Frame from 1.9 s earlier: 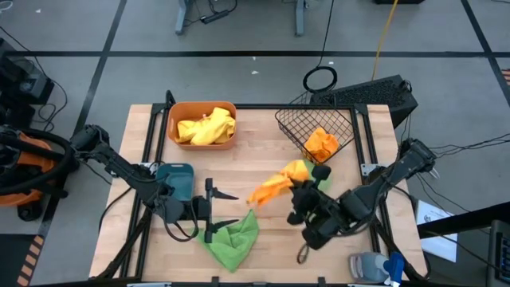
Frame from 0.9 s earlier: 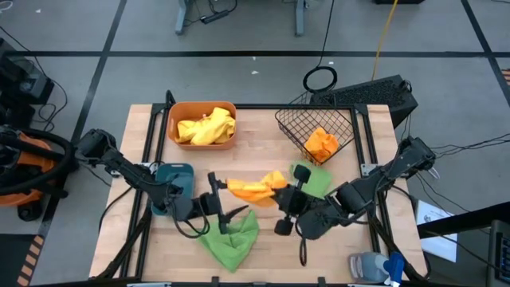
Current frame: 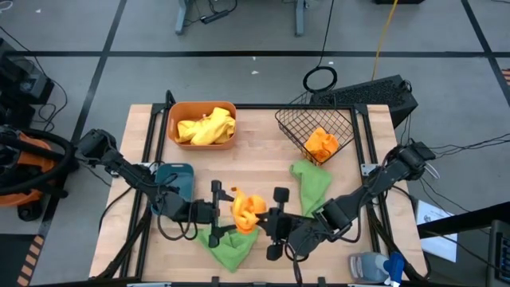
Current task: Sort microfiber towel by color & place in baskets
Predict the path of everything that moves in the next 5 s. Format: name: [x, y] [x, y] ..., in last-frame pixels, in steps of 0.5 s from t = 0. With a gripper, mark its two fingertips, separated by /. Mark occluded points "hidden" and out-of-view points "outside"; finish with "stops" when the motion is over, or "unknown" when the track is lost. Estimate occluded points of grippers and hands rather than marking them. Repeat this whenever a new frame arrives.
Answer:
orange microfiber towel: [248, 211] [244, 217] [244, 217] [246, 214] [248, 211] [261, 184] [276, 152] [291, 119] [292, 120] [296, 122] [300, 122]
robot's left gripper: [246, 203]/[246, 226] [246, 217]/[245, 226] [245, 224]/[245, 226] [247, 223]/[246, 226] [245, 219]/[242, 235] [237, 209]/[236, 228] [237, 194]/[239, 212] [238, 192]/[241, 209] [239, 194]/[241, 212] [240, 189]/[242, 207] [243, 190]/[244, 208]
robot's right gripper: [250, 216]/[250, 216] [249, 217]/[249, 215] [245, 232]/[247, 210] [242, 223]/[243, 212] [246, 216]/[246, 214] [260, 202]/[260, 201] [278, 160]/[278, 159] [295, 122]/[296, 122] [295, 119]/[295, 119] [295, 120]/[296, 119] [302, 122]/[307, 117]

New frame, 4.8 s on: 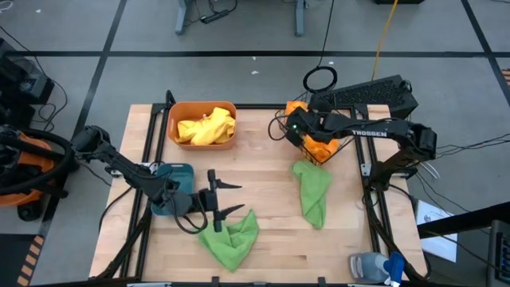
green microfiber towel: [230, 241] [230, 241] [230, 241] [230, 241] [230, 241] [230, 241] [231, 241] [235, 233] [240, 219] stops
robot's left gripper: [242, 187]/[244, 204] [242, 192]/[243, 209] [242, 192]/[243, 209] [241, 193]/[242, 210] [241, 201]/[240, 218] [236, 230]/[232, 248] [233, 240]/[227, 261] [231, 241]/[228, 253] [238, 224]/[237, 226] [233, 218]/[233, 219] [236, 226]/[236, 227]
robot's right gripper: [300, 120]/[304, 116] [304, 124]/[313, 116] [302, 127]/[307, 122] [297, 120]/[297, 120] [286, 182]/[286, 181] [287, 219]/[287, 219] [284, 219]/[284, 219] [283, 220]/[283, 220] [268, 233]/[268, 233] [262, 239]/[262, 231] [240, 234]/[241, 218]

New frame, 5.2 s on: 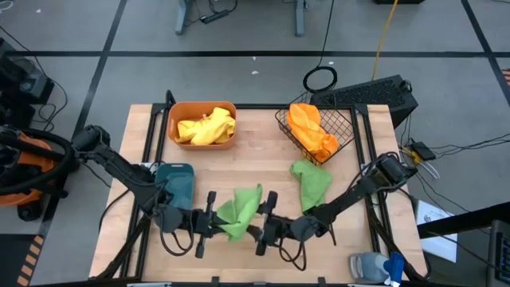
green microfiber towel: [240, 212] [246, 218] [253, 223] [256, 231] [255, 230] [254, 239] [269, 241] [281, 230] [278, 204] stops
robot's left gripper: [236, 228]/[236, 229] [236, 220]/[236, 221] [242, 217]/[242, 218] [250, 229]/[250, 230] [252, 236]/[251, 237] [253, 234]/[248, 245] [231, 232]/[225, 249] [238, 220]/[237, 240] [256, 210]/[258, 234] [268, 208]/[274, 232] [271, 192]/[280, 213]
robot's right gripper: [238, 224]/[241, 210] [252, 232]/[255, 217] [273, 250]/[271, 235] [267, 244]/[267, 226] [256, 236]/[256, 224] [258, 240]/[258, 239] [277, 236]/[277, 235] [290, 228]/[290, 228] [291, 195]/[291, 194] [284, 198]/[285, 197] [280, 200]/[280, 200]

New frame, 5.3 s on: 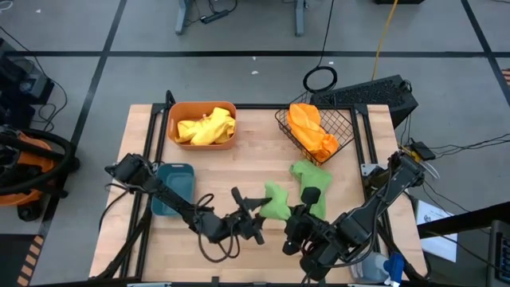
green microfiber towel: [276, 203] [267, 210] [258, 218] [256, 223] [257, 228] [259, 231] [263, 228] [266, 225] [269, 225] [268, 228] [251, 219]
robot's left gripper: [272, 199]/[275, 207] [253, 216]/[253, 217] [248, 216]/[248, 217] [250, 217]/[250, 218] [249, 228]/[249, 229] [249, 225]/[247, 239] [238, 214]/[241, 231] [250, 211]/[253, 228] [258, 206]/[260, 223] [269, 215]/[269, 230] [257, 217]/[257, 218]
robot's right gripper: [277, 206]/[277, 205] [277, 228]/[278, 219] [277, 249]/[279, 228] [256, 239]/[259, 221] [251, 228]/[252, 224] [264, 226]/[264, 225] [274, 214]/[274, 213] [275, 214]/[276, 213] [273, 220]/[273, 218] [271, 223]/[271, 222] [274, 226]/[276, 215]

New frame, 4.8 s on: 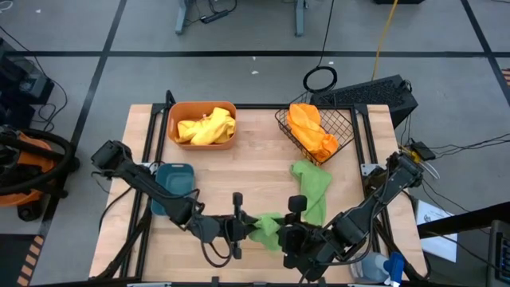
green microfiber towel: [268, 229] [226, 204] [190, 183] [179, 184] [177, 185] stops
robot's left gripper: [265, 223]/[265, 225] [232, 206]/[232, 207] [182, 178]/[182, 179] [171, 179]/[172, 180] [165, 181]/[173, 188] [171, 176]/[180, 188] [186, 170]/[188, 173] [181, 179]/[181, 180] [180, 183]/[182, 187] [178, 178]/[181, 183] [179, 185]/[179, 186]
robot's right gripper: [270, 225]/[271, 220] [277, 227]/[280, 212] [280, 219]/[283, 207] stops

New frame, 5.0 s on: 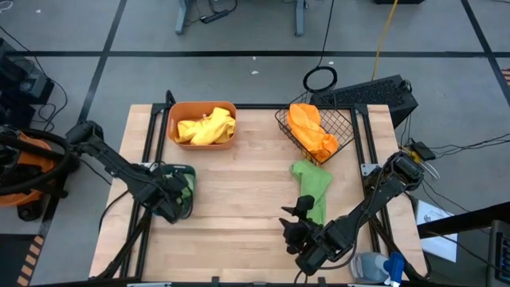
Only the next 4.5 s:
green microfiber towel: [312, 190] [311, 186] [310, 182] [309, 181] [308, 182] [307, 184] [302, 185] [292, 188] [278, 191] [265, 206]
robot's left gripper: [179, 185]/[179, 186] [199, 183]/[200, 185] [209, 179]/[211, 181] [211, 182]/[212, 183] [212, 183]/[213, 185] [212, 184]/[213, 186] [212, 185]/[213, 186] [220, 190]/[221, 192] [234, 190]/[234, 192] [234, 199]/[234, 201]
robot's right gripper: [280, 218]/[282, 208] [298, 206]/[302, 197] [303, 200]/[314, 187] [295, 198]/[307, 187] [292, 204]/[304, 192] [298, 196]/[310, 186] [305, 194]/[307, 192] [302, 197]/[303, 197] [283, 196]/[283, 196] [273, 208]/[273, 208]

